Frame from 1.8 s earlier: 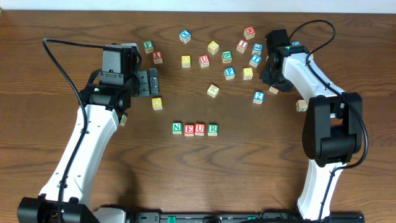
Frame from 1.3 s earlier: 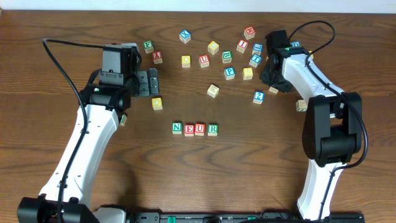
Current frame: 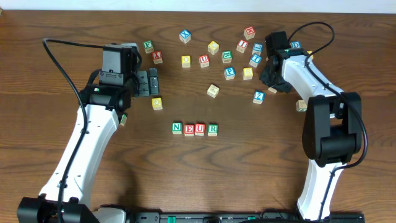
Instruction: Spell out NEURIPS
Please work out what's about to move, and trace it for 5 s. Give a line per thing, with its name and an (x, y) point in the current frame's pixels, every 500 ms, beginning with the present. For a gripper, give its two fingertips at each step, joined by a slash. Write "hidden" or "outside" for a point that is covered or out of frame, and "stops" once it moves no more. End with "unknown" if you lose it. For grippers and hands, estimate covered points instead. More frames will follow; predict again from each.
red letter I block: (273, 87) (274, 84) (272, 74) (257, 77) (242, 80) (233, 81) hidden hidden hidden hidden hidden
robot's right gripper: (274, 82)/(279, 85) (275, 79)/(280, 81) (270, 68)/(275, 70) (239, 70)/(245, 71) (233, 78)/(238, 78) (231, 78)/(237, 79) (231, 76)/(237, 77) (232, 102)/(238, 102) (225, 119)/(231, 119) (227, 122)/(232, 122) (224, 127)/(230, 128)

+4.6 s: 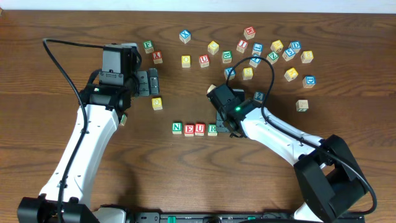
robot's right gripper: (227, 124)/(233, 124) (222, 129)/(228, 129) stops

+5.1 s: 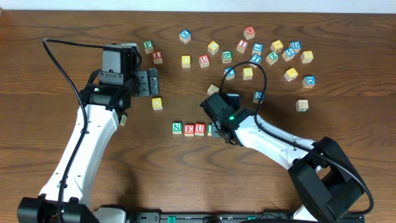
robot's right gripper: (221, 126)/(233, 127) (219, 119)/(231, 119) (219, 106)/(231, 106) (222, 97)/(235, 97) (227, 82)/(243, 81) (241, 73)/(258, 74) (237, 65)/(254, 65) (238, 56)/(255, 54) (231, 59)/(250, 55) (232, 61)/(251, 56) (222, 69)/(239, 63)

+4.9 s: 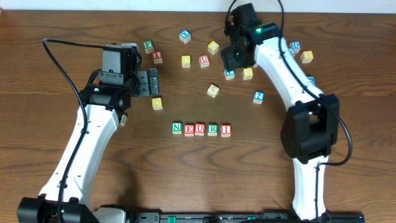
robot's right gripper: (225, 65)/(243, 59) (219, 70)/(235, 65) (219, 75)/(235, 70) (221, 74)/(236, 69) (223, 73)/(237, 69) (224, 75)/(236, 72) (225, 75)/(235, 72) stops

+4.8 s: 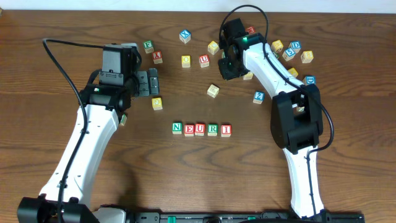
robot's right gripper: (227, 75)/(233, 73) (227, 74)/(233, 73) (227, 74)/(233, 73) (227, 74)/(232, 73) (228, 75)/(233, 73) (229, 67)/(234, 66) (228, 66)/(233, 64) (221, 68)/(226, 66) (236, 90)/(242, 89) (245, 118)/(251, 118) (242, 126)/(248, 126)

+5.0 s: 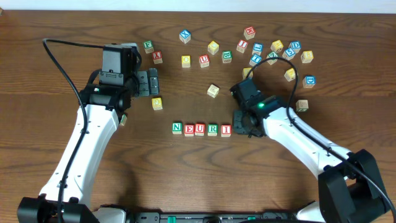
robot's right gripper: (242, 126)/(248, 126) (239, 128)/(244, 128) (240, 131)/(245, 131) (237, 130)/(242, 130) stops

